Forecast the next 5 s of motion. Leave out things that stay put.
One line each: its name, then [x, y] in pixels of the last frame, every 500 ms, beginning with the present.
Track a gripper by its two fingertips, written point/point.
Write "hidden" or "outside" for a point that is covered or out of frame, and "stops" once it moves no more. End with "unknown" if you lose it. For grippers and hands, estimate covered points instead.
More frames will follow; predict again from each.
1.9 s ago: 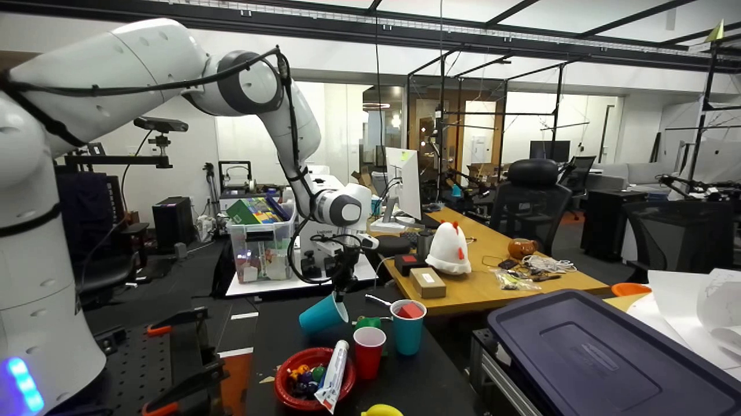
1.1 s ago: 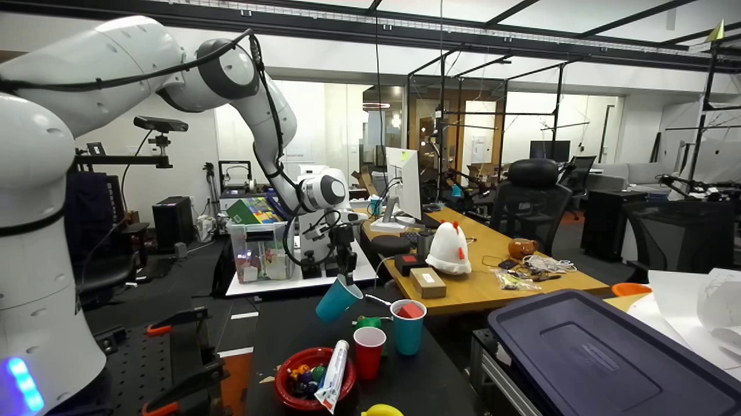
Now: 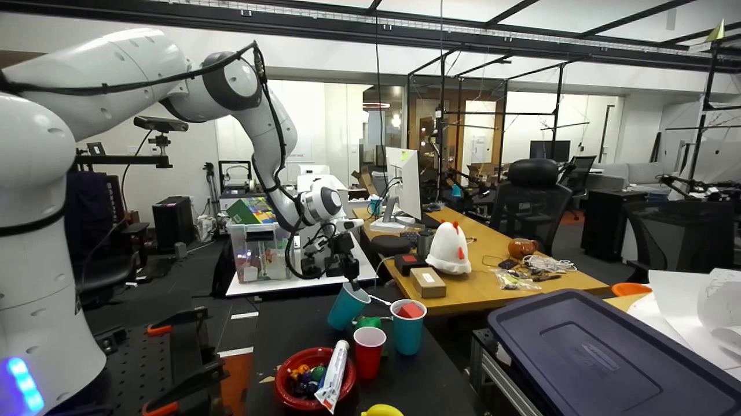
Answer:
teal plastic cup: [348, 306] [351, 298] [353, 293] [352, 288] [350, 282] [348, 277] [346, 284] [346, 289] [348, 292] stops
gripper: [357, 289]/[356, 289] [355, 280]/[354, 280] [354, 274]/[353, 274] [361, 271]/[360, 272] [359, 254]/[358, 255] [348, 257]/[347, 257] [345, 266]/[345, 266] [345, 270]/[345, 270] [347, 272]/[346, 272] [351, 272]/[343, 274] [355, 267]/[340, 271]

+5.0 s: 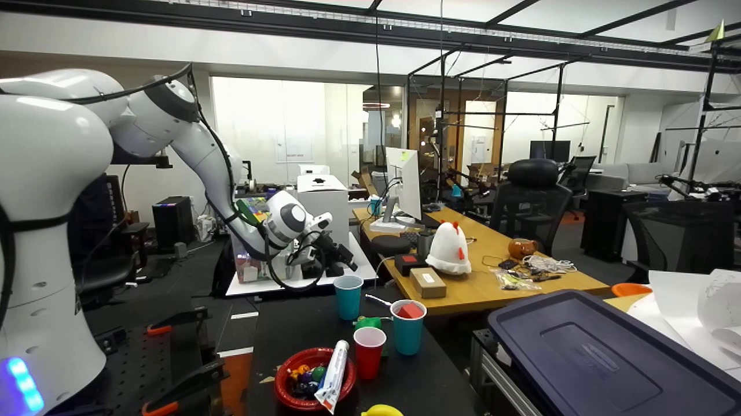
gripper: [355, 267]/[340, 271] [357, 258]/[343, 262] [352, 245]/[341, 249] [332, 217]/[327, 223] [314, 201]/[319, 202] [296, 206]/[309, 201] [288, 230]/[291, 224] [272, 220]/[263, 218] [309, 201]/[288, 208] [322, 206]/[302, 212] [323, 206]/[302, 212]

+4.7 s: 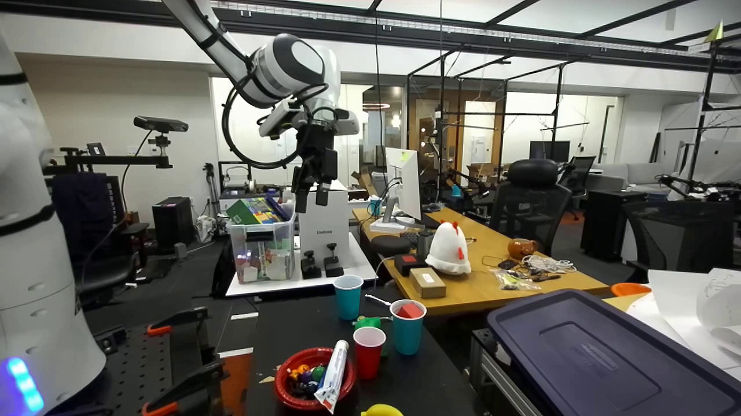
gripper: [322, 206]/[302, 212] [323, 206]/[302, 212] [329, 213]/[309, 218] [363, 244]/[343, 237] [359, 245]/[343, 233] [355, 250]/[342, 235] [356, 263]/[347, 246] [354, 272]/[347, 255] [357, 280]/[347, 264] [365, 277]/[348, 265] [367, 279]/[346, 269]

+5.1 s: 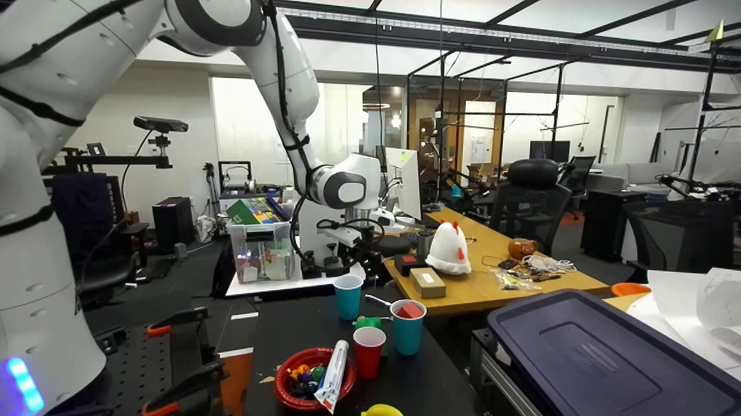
gripper: [369, 285]/[348, 274] [373, 309]/[356, 290] [368, 343]/[362, 314] [359, 368]/[369, 336] [356, 383]/[379, 356] [345, 395]/[373, 372] [340, 414]/[370, 397] outside/[388, 400] [372, 412]/[400, 391] outside/[404, 400] outside/[406, 409]

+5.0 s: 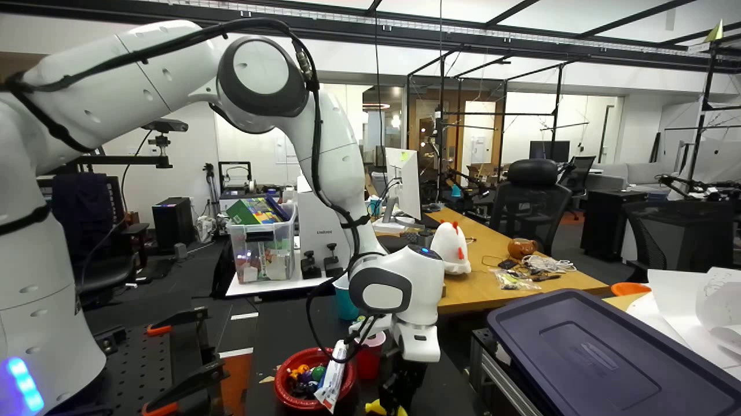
yellow toy banana: [386, 409] [393, 375] [401, 342] [403, 278] [390, 241] [370, 227] [351, 231] [338, 241] [333, 248] [332, 257] [334, 263]
gripper: outside/[406, 409] outside/[404, 410] [407, 360]/[413, 353] [412, 282]/[414, 276] [397, 243]/[396, 237] [376, 228]/[374, 224] [356, 235]/[352, 230] [342, 244]/[337, 240] [335, 254]/[330, 249] [335, 262]/[330, 258] [336, 268]/[331, 264]

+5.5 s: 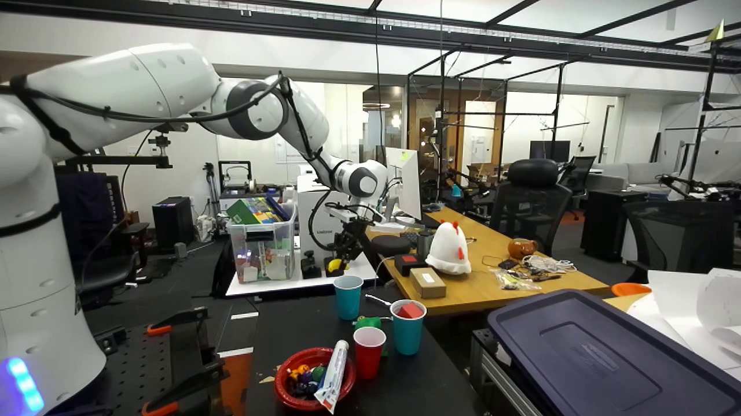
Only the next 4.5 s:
yellow toy banana: [337, 265] [337, 265] [339, 267] [342, 276] [345, 289] stops
gripper: [342, 269]/[337, 266] [341, 270]/[337, 267] [343, 272]/[339, 269] [345, 273]/[340, 270] [349, 272]/[338, 265] [354, 269]/[342, 262] [370, 260]/[356, 251] [378, 245]/[359, 235] [366, 221]/[346, 212] [355, 195]/[335, 189]

